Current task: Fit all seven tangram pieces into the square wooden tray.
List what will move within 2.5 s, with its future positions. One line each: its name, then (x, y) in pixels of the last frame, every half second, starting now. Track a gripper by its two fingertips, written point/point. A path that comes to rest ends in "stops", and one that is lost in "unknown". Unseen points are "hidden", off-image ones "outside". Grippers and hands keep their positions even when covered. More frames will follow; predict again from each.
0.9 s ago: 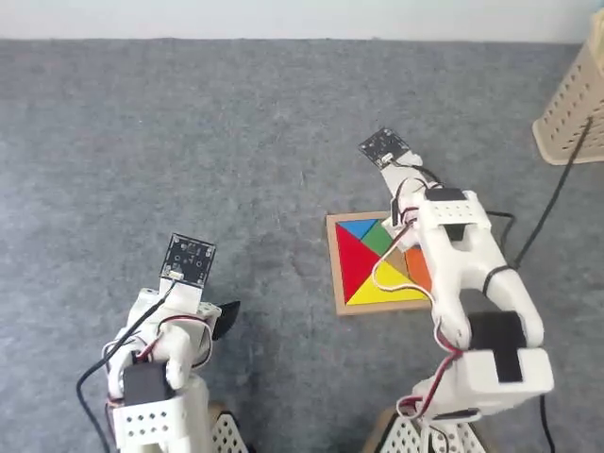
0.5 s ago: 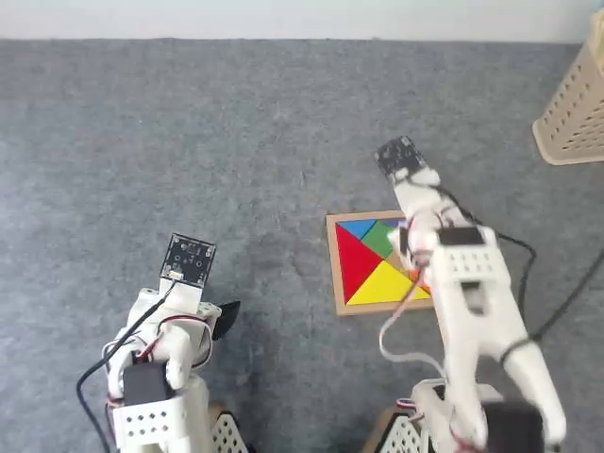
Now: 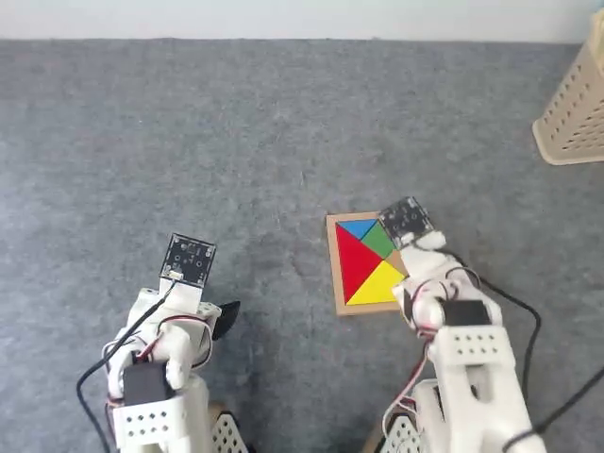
right gripper: (408, 282)/(416, 277) (413, 304)/(421, 299) (411, 319)/(418, 314) stops

